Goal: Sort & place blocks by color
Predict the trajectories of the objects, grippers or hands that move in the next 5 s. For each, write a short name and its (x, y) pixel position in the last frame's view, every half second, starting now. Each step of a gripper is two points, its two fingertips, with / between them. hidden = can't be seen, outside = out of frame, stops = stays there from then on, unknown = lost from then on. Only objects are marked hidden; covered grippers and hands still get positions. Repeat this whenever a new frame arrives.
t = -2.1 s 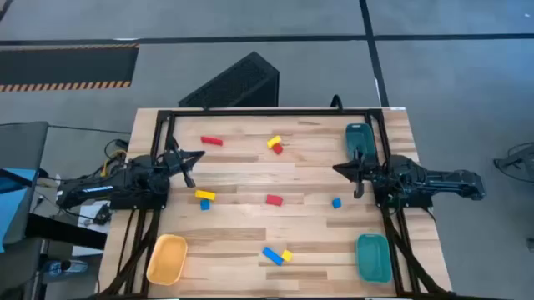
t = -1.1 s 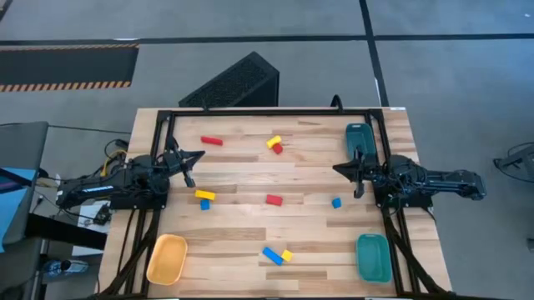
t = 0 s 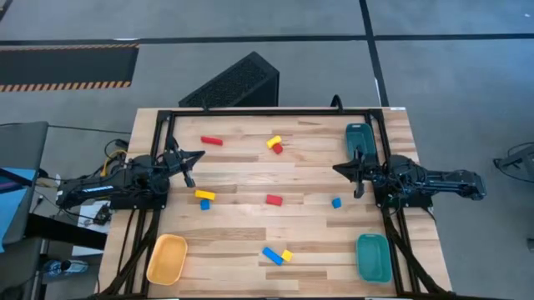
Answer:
robot's left gripper: (205, 152)/(205, 152) (197, 140)/(198, 140) (193, 135)/(193, 135) (190, 131)/(190, 131) (189, 128)/(189, 128) (193, 125)/(197, 129) (194, 122)/(198, 126) (194, 122)/(198, 126) (196, 123)/(199, 127) (206, 136)/(208, 141) (207, 140)/(209, 145)
robot's right gripper: (333, 168)/(333, 167) (333, 165)/(333, 164) (344, 137)/(345, 136) (345, 132)/(346, 131) (339, 130)/(345, 125) (337, 128)/(346, 122) (342, 121)/(352, 114) (346, 113)/(357, 109) (326, 127)/(335, 121) (306, 140)/(314, 132) (276, 150)/(283, 141)

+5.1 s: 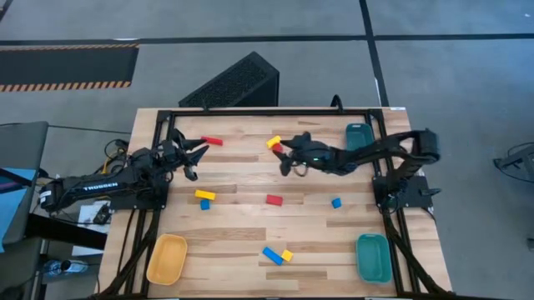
robot's right gripper: (272, 151)/(280, 141) (272, 151)/(280, 142) (275, 151)/(283, 143) (280, 149)/(284, 145) (308, 145)/(312, 141) (350, 136)/(356, 133) (355, 144)/(360, 140) (354, 150)/(362, 143) (352, 143)/(362, 136) (336, 134)/(347, 127) (308, 146)/(315, 136)

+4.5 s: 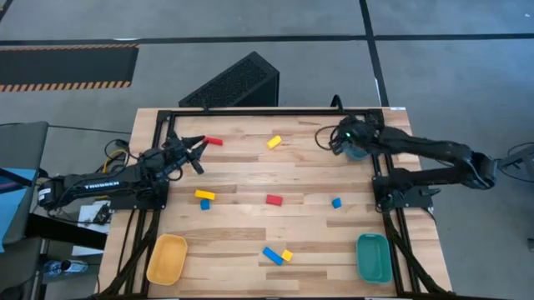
long red block: (212, 141) (212, 141) (212, 141) (212, 141) (212, 141) (211, 139) (214, 137) (230, 143) (247, 156) (264, 170) (265, 169)
robot's left gripper: (206, 137)/(209, 141) (204, 134)/(208, 137) (209, 132)/(214, 136) (205, 137)/(210, 148) (203, 135)/(207, 146) (204, 137)/(207, 142) (208, 139)/(208, 139) (228, 147)/(229, 148) (257, 165)/(257, 167) (262, 169)/(262, 171) (265, 170)/(265, 172)
robot's right gripper: (336, 134)/(347, 127) (308, 146)/(315, 136) (304, 148)/(311, 138) (301, 149)/(306, 141) (302, 149)/(306, 143) (302, 149)/(305, 144) (298, 152)/(301, 147) (277, 160)/(279, 154) (263, 173)/(265, 161) (264, 175)/(266, 164) (267, 170)/(267, 168)

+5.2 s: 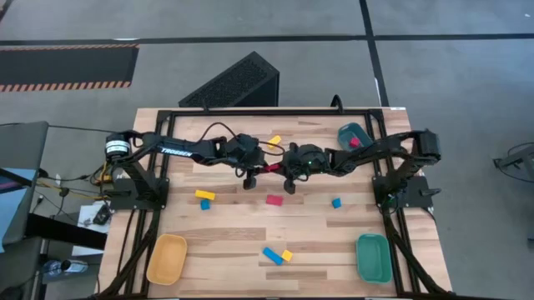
long red block: (270, 167) (302, 145) hidden hidden hidden hidden hidden hidden (351, 139) stops
robot's left gripper: (269, 168)/(269, 171) (266, 150)/(269, 163) (259, 138)/(262, 151) (247, 137)/(251, 149) (246, 136)/(251, 148) (245, 134)/(250, 146) (245, 134)/(250, 146) (245, 134)/(250, 146) (248, 136)/(252, 149) (252, 138)/(255, 151) (253, 146)/(254, 159)
robot's right gripper: (271, 166)/(272, 164) (301, 143)/(302, 141) (331, 138)/(333, 137) (348, 134)/(350, 133) (350, 136)/(356, 134) (344, 138)/(353, 135) (337, 136)/(345, 132) (330, 141)/(337, 136) (317, 152)/(322, 145) (293, 182)/(295, 173) (276, 203)/(278, 191)

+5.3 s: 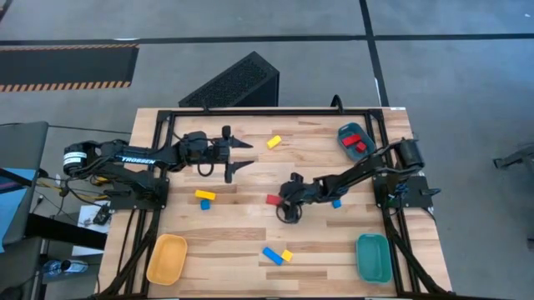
red rectangular block: (275, 200) (278, 193) (282, 187) (314, 156) hidden (353, 149) hidden hidden (353, 149) stops
yellow block: (274, 142) (274, 142) (274, 142) (274, 142) (274, 142) (274, 142) (274, 142) (273, 141) (273, 140) (259, 133) (246, 126)
robot's left gripper: (253, 147)/(254, 161) (251, 145)/(253, 158) (247, 139)/(251, 151) (247, 140)/(251, 152) (247, 140)/(251, 152) (250, 145)/(252, 158) (247, 140)/(251, 152) (245, 141)/(249, 153) (237, 139)/(242, 151) (236, 138)/(241, 149) (231, 136)/(237, 147)
robot's right gripper: (277, 206)/(279, 194) (278, 203)/(279, 193) (287, 188)/(288, 183) (339, 150)/(344, 147) (357, 149)/(367, 145) (330, 148)/(342, 142) (293, 148)/(303, 139) (276, 148)/(278, 136) (276, 144)/(275, 132) (272, 138)/(271, 128) (282, 154)/(284, 148)

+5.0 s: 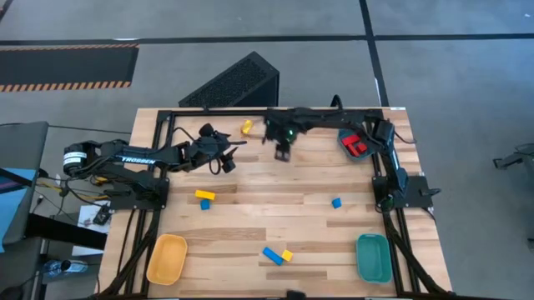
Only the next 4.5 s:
yellow block: (247, 127) (237, 123) (230, 120) (229, 120) (229, 120) (229, 120) (229, 120) (229, 120) (231, 119) (248, 123)
robot's left gripper: (231, 136)/(237, 146) (228, 135)/(235, 145) (220, 131)/(228, 139) (220, 127)/(227, 132) (217, 117)/(223, 121) (218, 115)/(224, 118) (226, 118)/(233, 121) (222, 116)/(232, 123) (226, 125)/(231, 129) (242, 122)/(245, 126)
robot's right gripper: (279, 151)/(280, 144) (285, 156)/(286, 152) (288, 185)/(289, 180) (281, 179)/(282, 175) (288, 167)/(290, 163) (285, 169)/(285, 165) (284, 174)/(284, 170) (285, 184)/(285, 179) stops

